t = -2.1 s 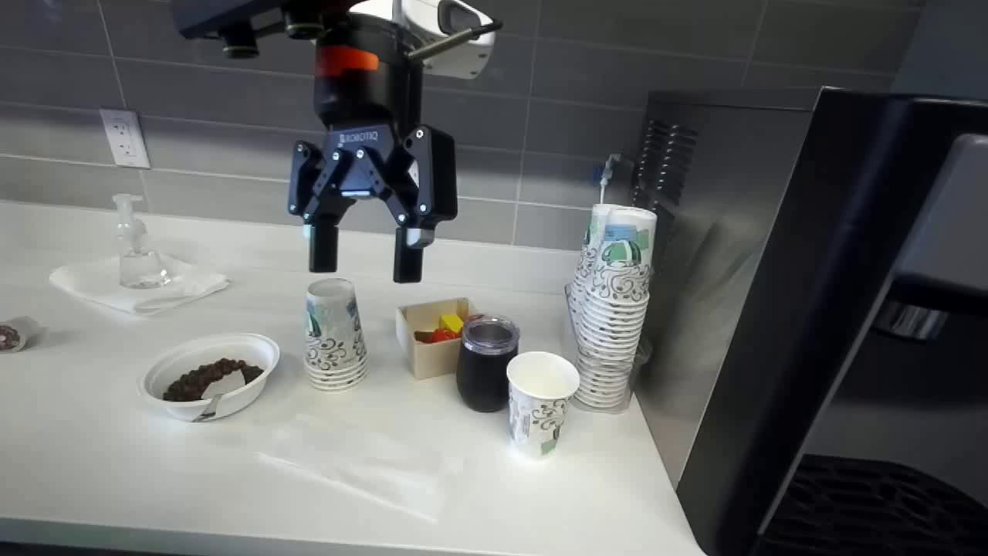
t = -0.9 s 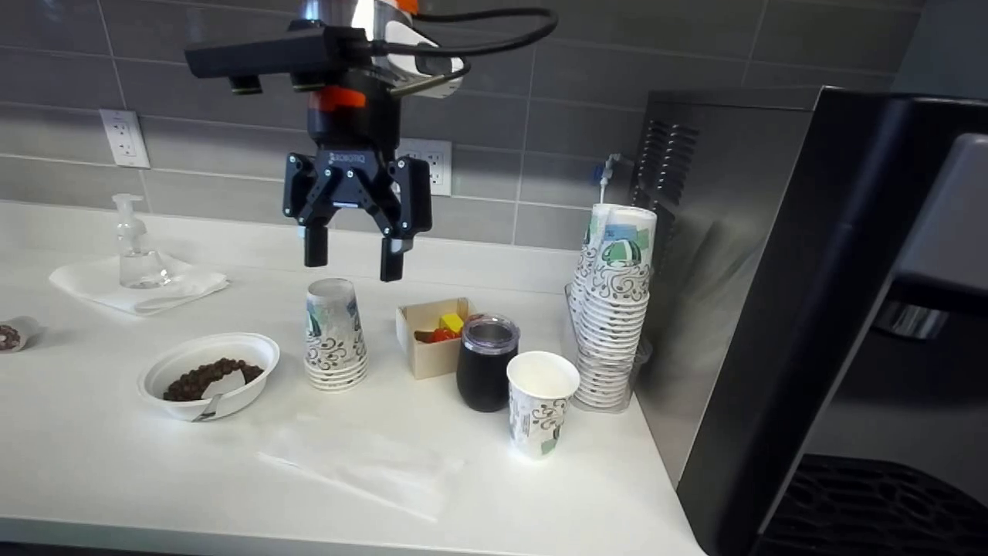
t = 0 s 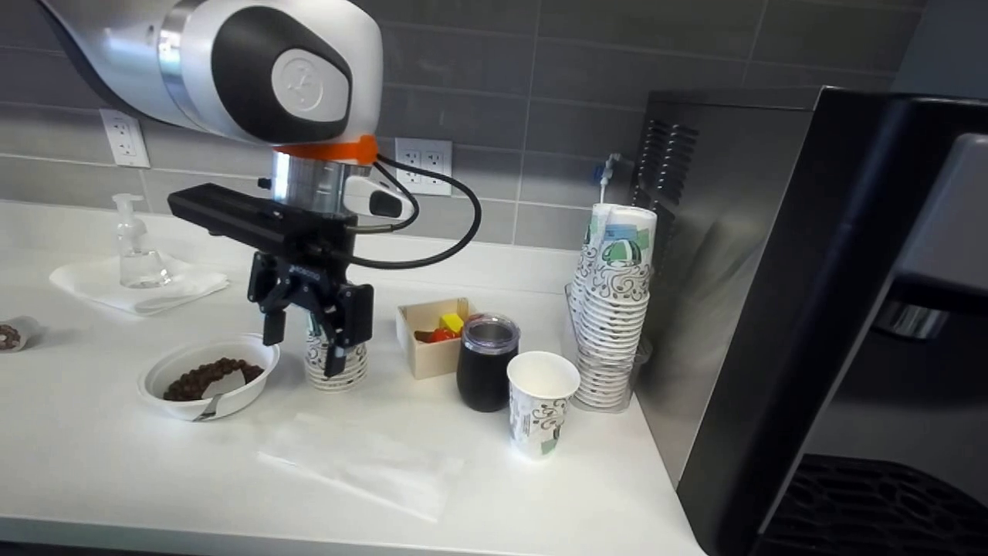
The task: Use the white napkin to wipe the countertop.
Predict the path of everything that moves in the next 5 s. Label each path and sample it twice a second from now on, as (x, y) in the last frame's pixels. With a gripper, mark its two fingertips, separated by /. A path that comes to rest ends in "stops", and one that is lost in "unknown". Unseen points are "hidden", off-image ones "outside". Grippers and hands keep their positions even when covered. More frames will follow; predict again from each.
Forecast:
white napkin: (361, 465) (361, 465) (361, 465) (361, 465) (360, 467) (381, 472) (406, 453) (426, 419) (399, 443) (367, 455) (316, 469)
gripper: (333, 373)/(275, 346) (330, 417)/(277, 386) (337, 457)/(288, 420) (338, 466)/(307, 440) (326, 452)/(321, 447) (346, 458)/(342, 453) (380, 434)/(376, 430) (391, 411)/(387, 407) (363, 441)/(359, 437) (331, 447)/(327, 443) (279, 456)/(274, 452)

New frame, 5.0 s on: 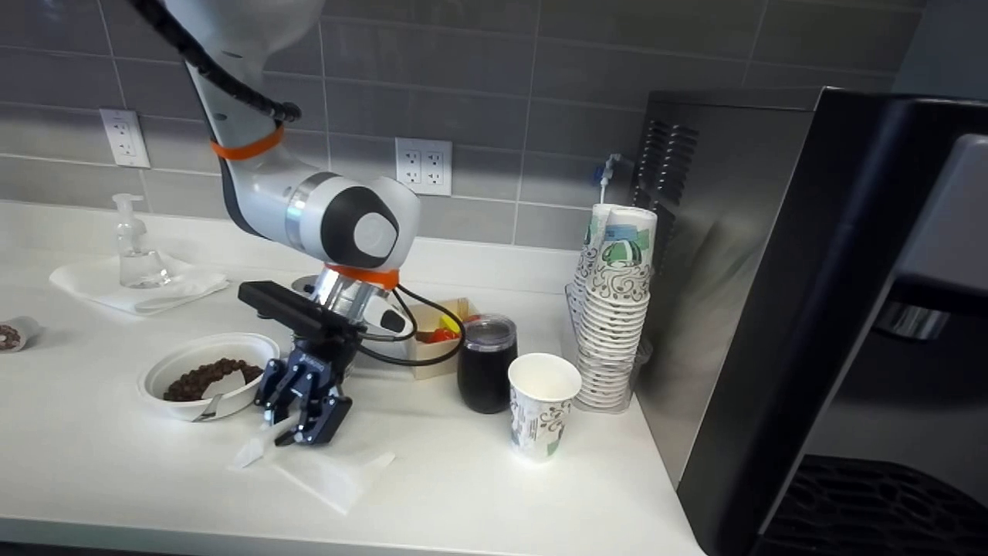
white napkin: (316, 469) (333, 492) (375, 476) (361, 460) (334, 465) (319, 487) (354, 493) (413, 493) (424, 486) (393, 456) (359, 435)
gripper: (279, 456)/(274, 452) (293, 474)/(289, 470) (342, 460)/(339, 455) (350, 440)/(346, 436) (288, 465)/(284, 461) (287, 469)/(284, 464) (324, 470)/(324, 465) (395, 453)/(395, 448) (399, 452)/(398, 448) (362, 428)/(358, 424) (327, 409)/(322, 407)

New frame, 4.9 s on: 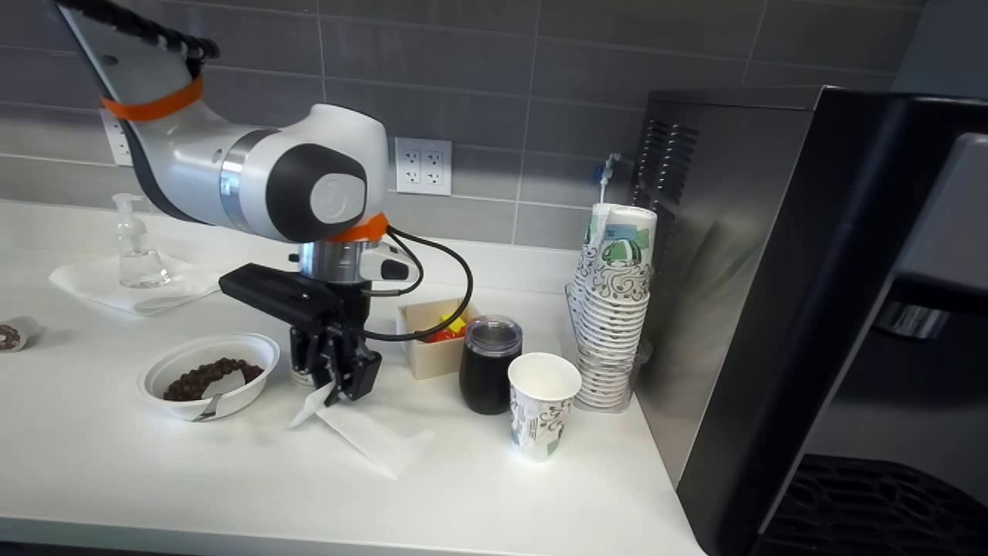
white napkin: (364, 432) (326, 452) (307, 478) (332, 503) (368, 474) (379, 432) (364, 426) (371, 454) (382, 468) (371, 460) (361, 452)
gripper: (332, 410)/(327, 408) (287, 425)/(281, 423) (262, 471)/(255, 468) (303, 478)/(299, 474) (337, 444)/(333, 440) (352, 412)/(348, 409) (332, 407)/(328, 404) (338, 432)/(333, 429) (371, 444)/(367, 440) (362, 460)/(358, 455) (329, 445)/(324, 442)

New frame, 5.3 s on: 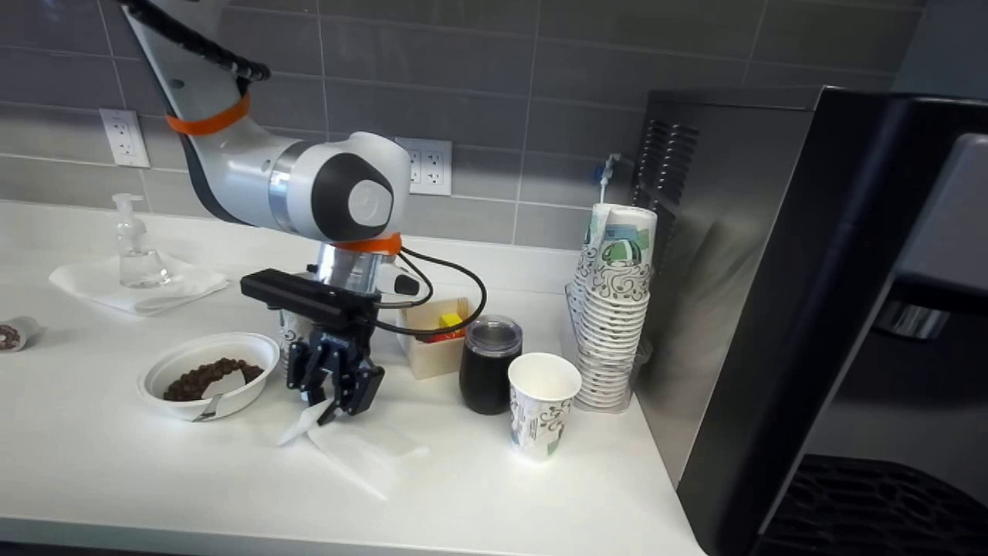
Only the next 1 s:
gripper: (324, 431)/(319, 429) (337, 423)/(309, 414) (352, 416)/(293, 398)

